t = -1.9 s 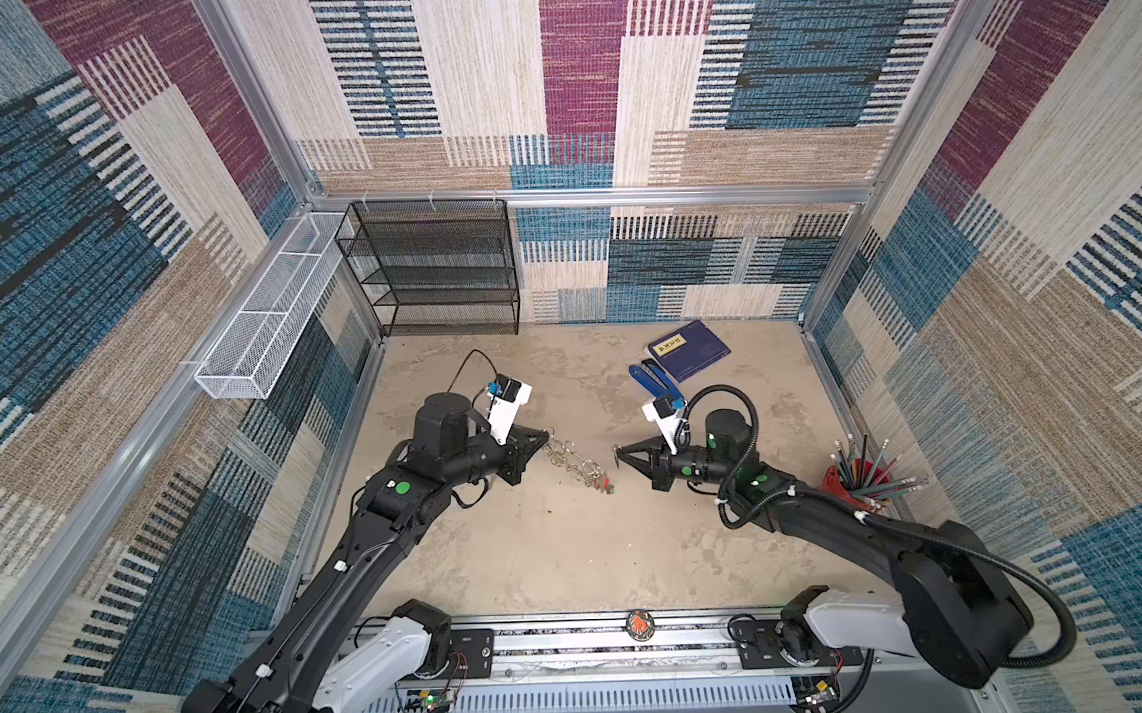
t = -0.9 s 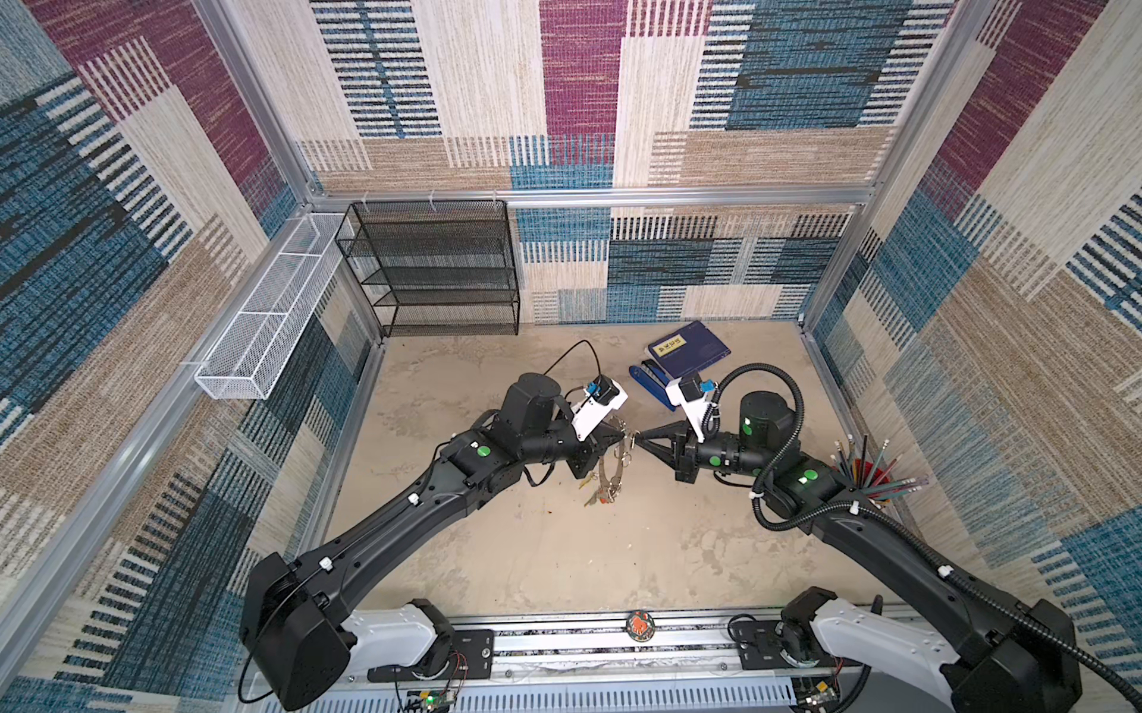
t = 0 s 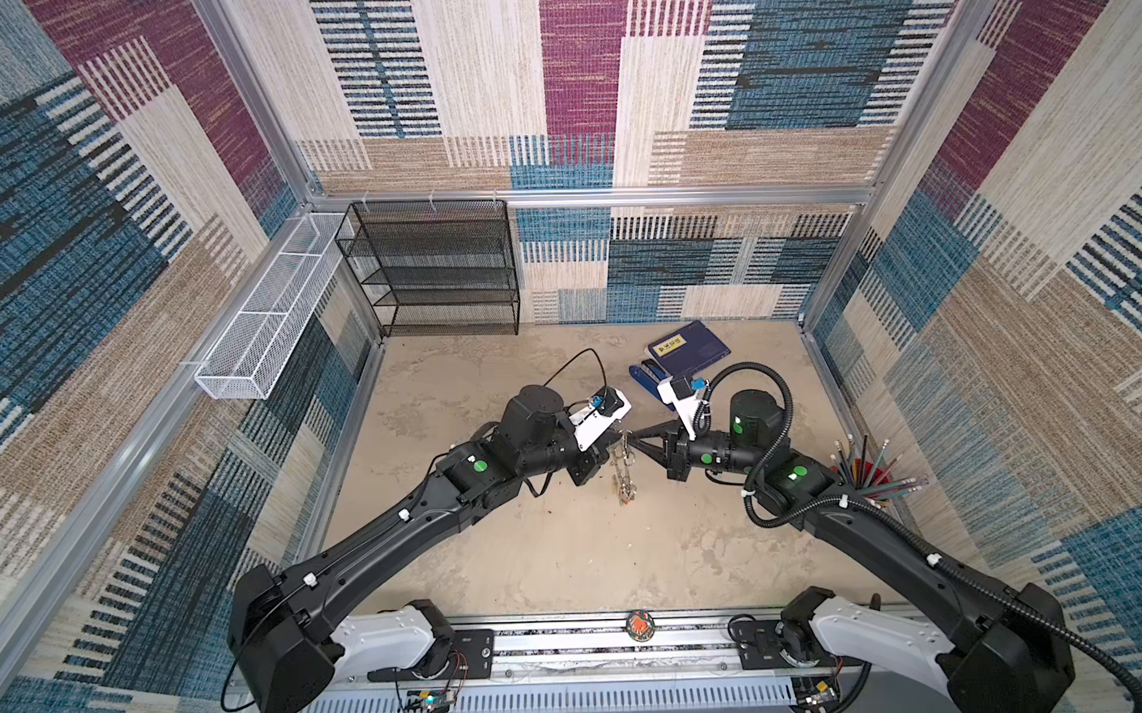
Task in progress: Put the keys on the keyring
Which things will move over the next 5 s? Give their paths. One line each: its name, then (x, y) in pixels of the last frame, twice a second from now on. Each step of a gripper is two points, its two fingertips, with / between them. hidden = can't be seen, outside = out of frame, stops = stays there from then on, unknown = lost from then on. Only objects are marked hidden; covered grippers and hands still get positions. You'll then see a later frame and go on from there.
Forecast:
large metal keyring with keys: (623, 471) (608, 472) (615, 472) (621, 472) (616, 472) (601, 476) (605, 464) (611, 456) (617, 450) stops
small dark-headed key: (628, 447) (625, 446) (623, 447) (621, 449) (617, 449) (614, 446) (619, 438) (622, 431) (625, 425) (630, 420) (633, 419)
left gripper: (621, 431)/(619, 437) (621, 431)/(619, 437) (617, 434)/(617, 439) (614, 437)/(614, 442) (612, 435)/(612, 440) (612, 430)/(612, 435) (617, 421)/(617, 426) (619, 413)/(619, 418) (619, 405)/(619, 411) (624, 399)/(624, 405) (630, 397)/(630, 403)
right gripper: (626, 435)/(626, 440) (626, 435)/(626, 440) (623, 437)/(623, 442) (619, 438)/(619, 444) (617, 438)/(617, 444) (616, 437)/(616, 442) (621, 429)/(621, 434) (631, 418)/(630, 424) (643, 405)/(642, 412) stops

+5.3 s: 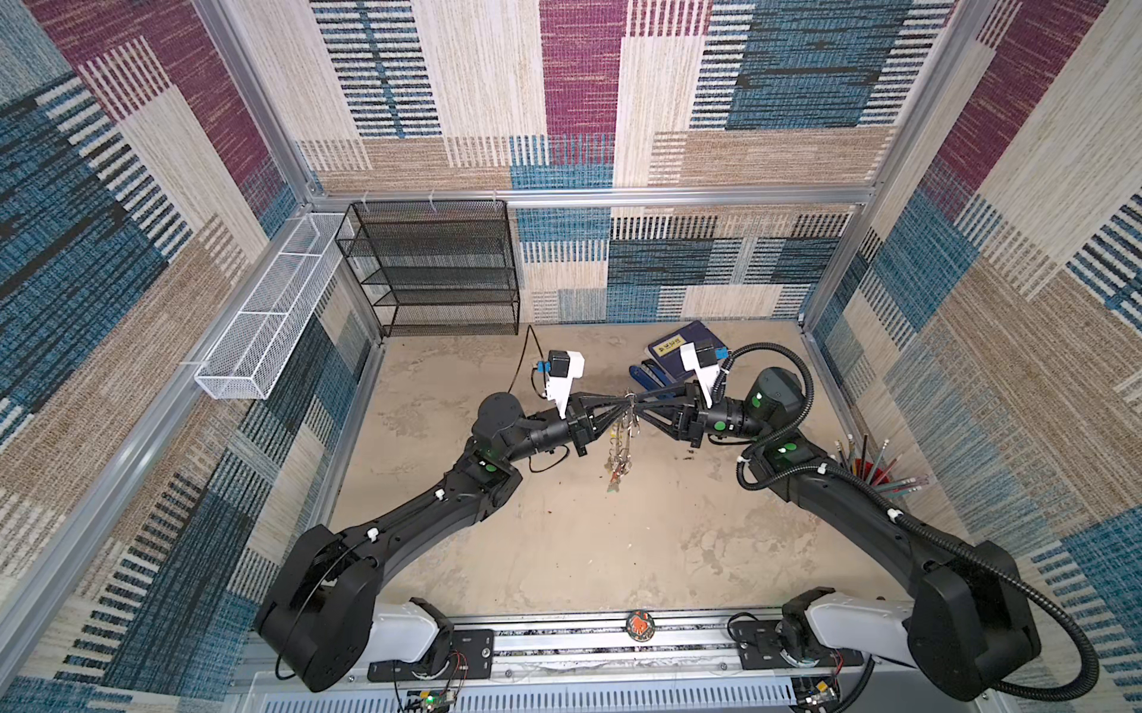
left gripper: (632, 397)/(632, 403) (630, 397)/(630, 403) (627, 399)/(627, 404) (616, 393)/(619, 402) (604, 380)/(612, 396) (616, 393)/(620, 408) (626, 409)/(625, 417) stops

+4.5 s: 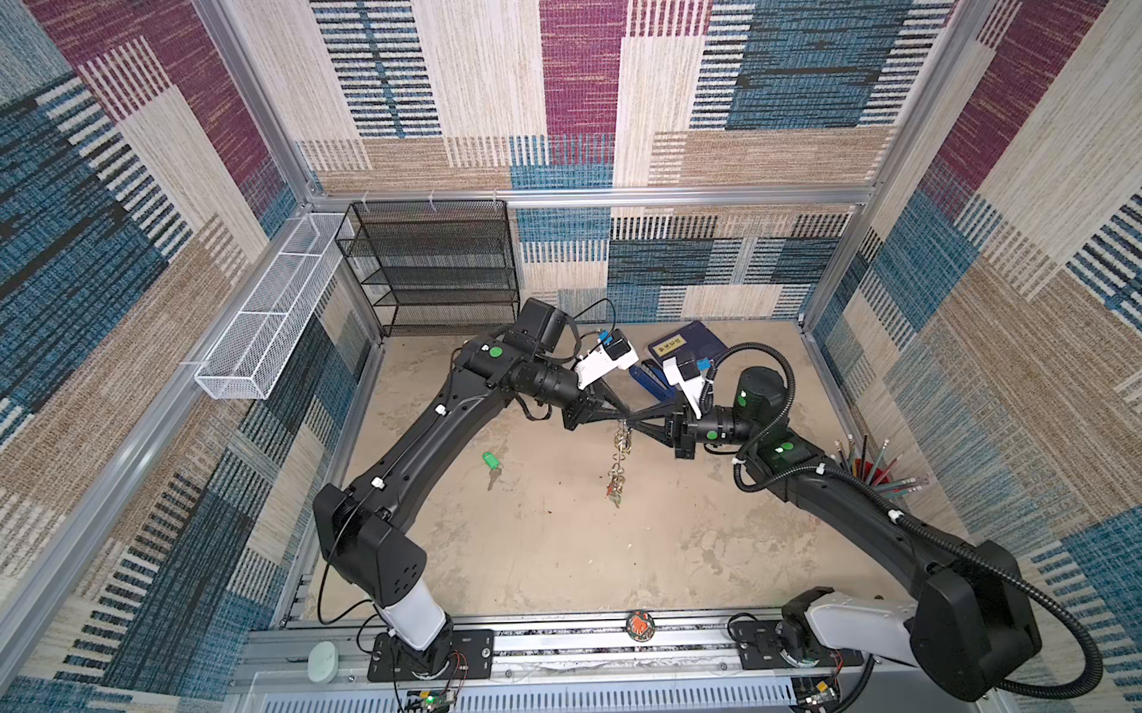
large metal keyring with keys: (619, 460) (620, 456) (622, 452) (623, 450) (621, 450) (609, 444) (599, 439) (622, 445) (637, 446) (640, 450) (644, 455)
right gripper: (626, 415)/(626, 421) (630, 411)/(629, 421) (634, 406)/(633, 421) (636, 404)/(635, 420) (633, 407)/(633, 415) (629, 408)/(629, 415) (630, 405)/(631, 415) (641, 401)/(643, 413) (647, 404)/(647, 409) (642, 403)/(642, 408) (637, 401)/(637, 406)

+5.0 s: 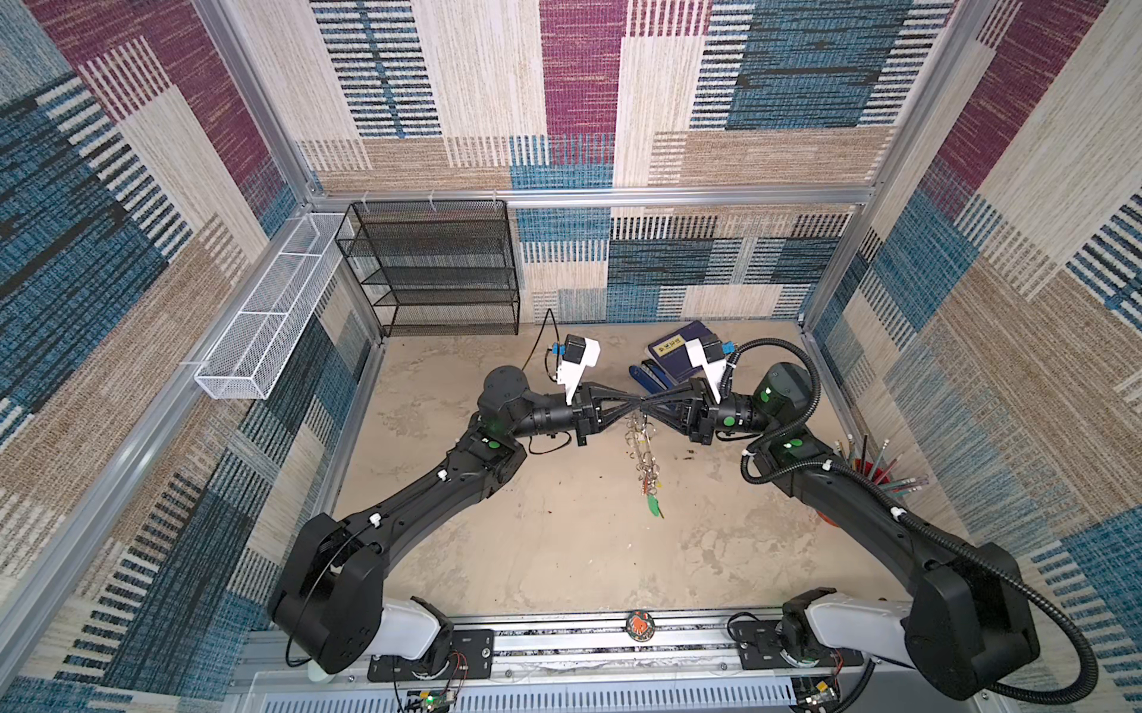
large metal keyring with keys: (644, 455) (643, 452) (642, 449) (639, 449) (634, 456) (630, 462) (632, 463) (632, 453) (633, 441) (615, 431) (619, 438)
left gripper: (641, 399)/(641, 405) (632, 392)/(634, 401) (623, 384)/(628, 398) (618, 381)/(624, 397) (628, 396)/(630, 406) (637, 409)/(635, 414) (637, 412)/(635, 417) (633, 410)/(633, 415) (640, 399)/(640, 404) stops

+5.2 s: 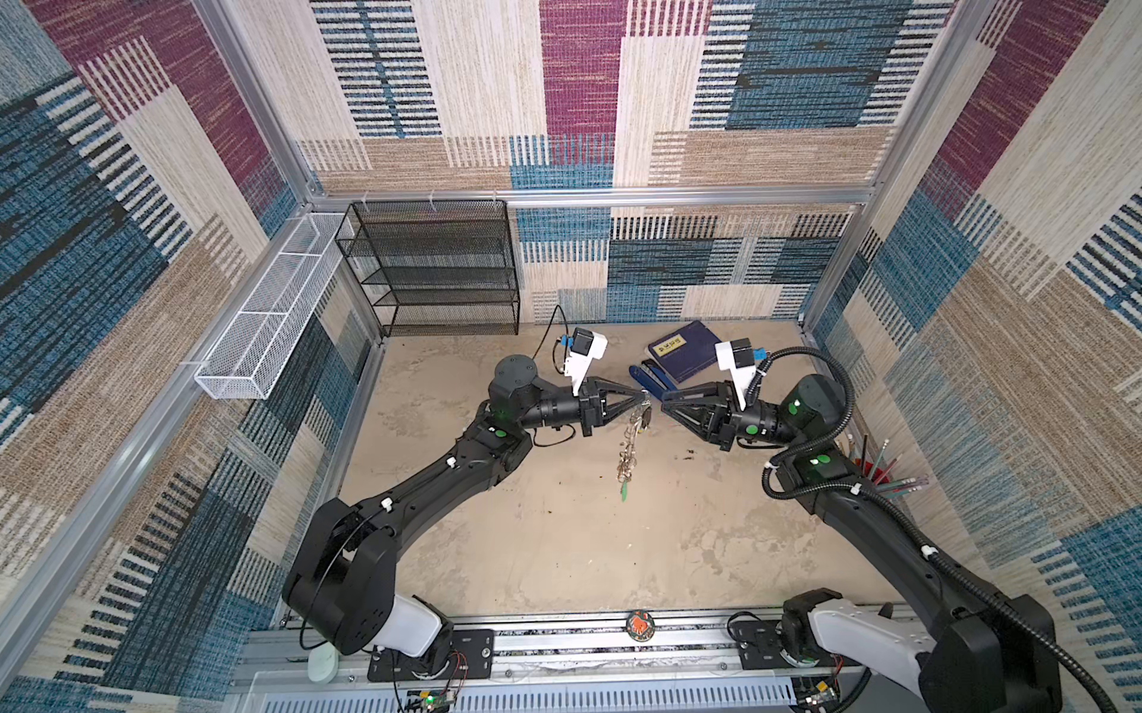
left gripper: (646, 392)/(646, 397) (646, 392)/(646, 397) (646, 393)/(646, 398) (643, 393)/(644, 400) (627, 386)/(633, 401) (627, 396)/(630, 408) (637, 406)/(635, 414) (637, 406)/(635, 412) (632, 410)/(632, 415) (633, 402)/(633, 408) (635, 395)/(635, 400)
right gripper: (662, 396)/(660, 408) (657, 383)/(655, 396) (649, 389)/(648, 398) (642, 394)/(642, 399) (642, 393)/(642, 398) (640, 397)/(640, 402) (635, 403)/(635, 408) (635, 405)/(635, 410) (653, 394)/(651, 405) stops

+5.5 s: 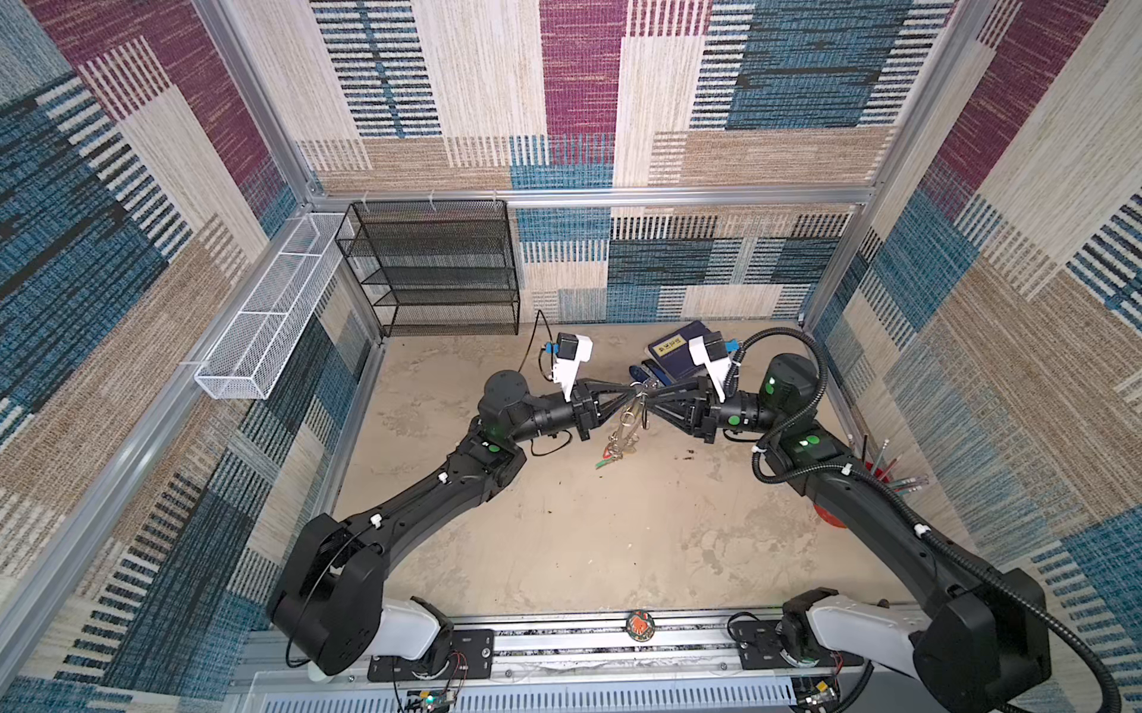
left gripper: (637, 387)/(637, 392) (641, 389)/(641, 394) (642, 389)/(642, 394) (642, 389)/(642, 394) (641, 387)/(641, 392) (618, 382)/(624, 394) (610, 379)/(618, 394) (627, 394)/(627, 401) stops

